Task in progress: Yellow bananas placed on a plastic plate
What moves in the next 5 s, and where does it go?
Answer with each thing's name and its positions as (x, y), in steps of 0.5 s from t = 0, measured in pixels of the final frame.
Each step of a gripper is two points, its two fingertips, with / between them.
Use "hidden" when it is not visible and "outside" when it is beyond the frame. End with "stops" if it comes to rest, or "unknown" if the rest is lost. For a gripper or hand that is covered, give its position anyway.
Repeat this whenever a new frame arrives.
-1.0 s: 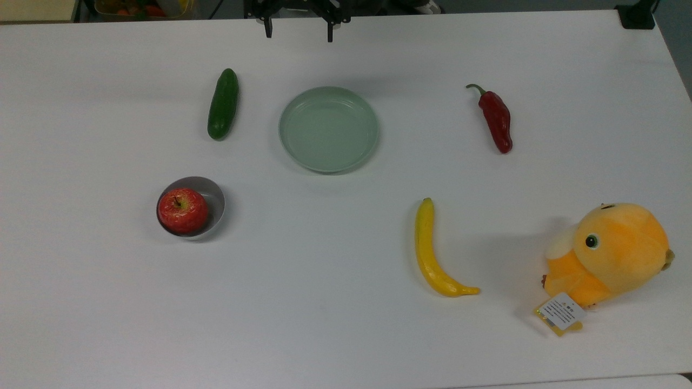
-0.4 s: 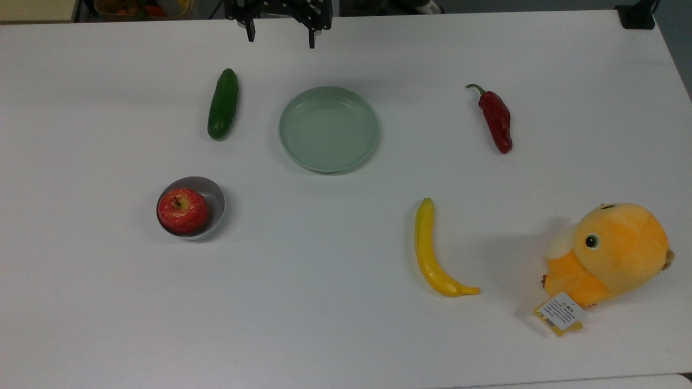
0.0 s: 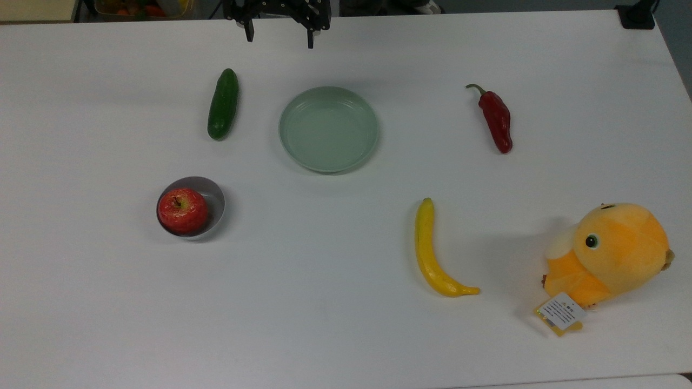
yellow banana: (431, 260) (431, 260) (431, 260) (431, 260) (431, 260) (431, 260) (430, 260) (425, 260) (407, 262) (374, 207) (355, 134)
gripper: (253, 38)/(308, 44) (251, 41)/(306, 47) (255, 64)/(308, 70) (307, 146)/(358, 156) (362, 176)/(413, 187) (393, 201)/(442, 214) (397, 219)/(443, 233) (407, 231)/(427, 237) (396, 235)/(412, 240) (363, 177)/(379, 181) (342, 100)/(358, 103)

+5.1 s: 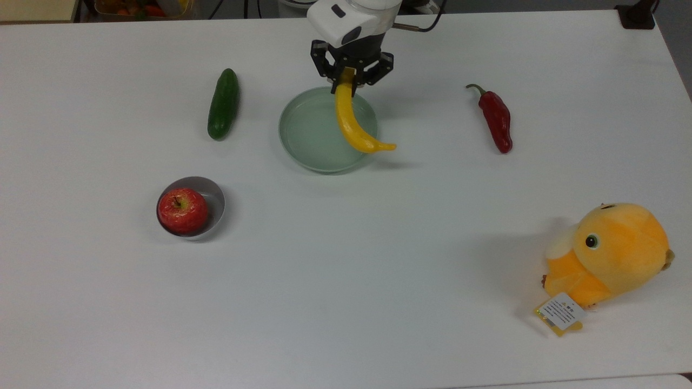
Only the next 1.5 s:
yellow banana: (350, 118) (337, 122) (327, 130) (327, 130)
gripper: (335, 90)/(351, 93) (321, 91)/(342, 95) (309, 91)/(355, 99) (291, 73)/(341, 84)

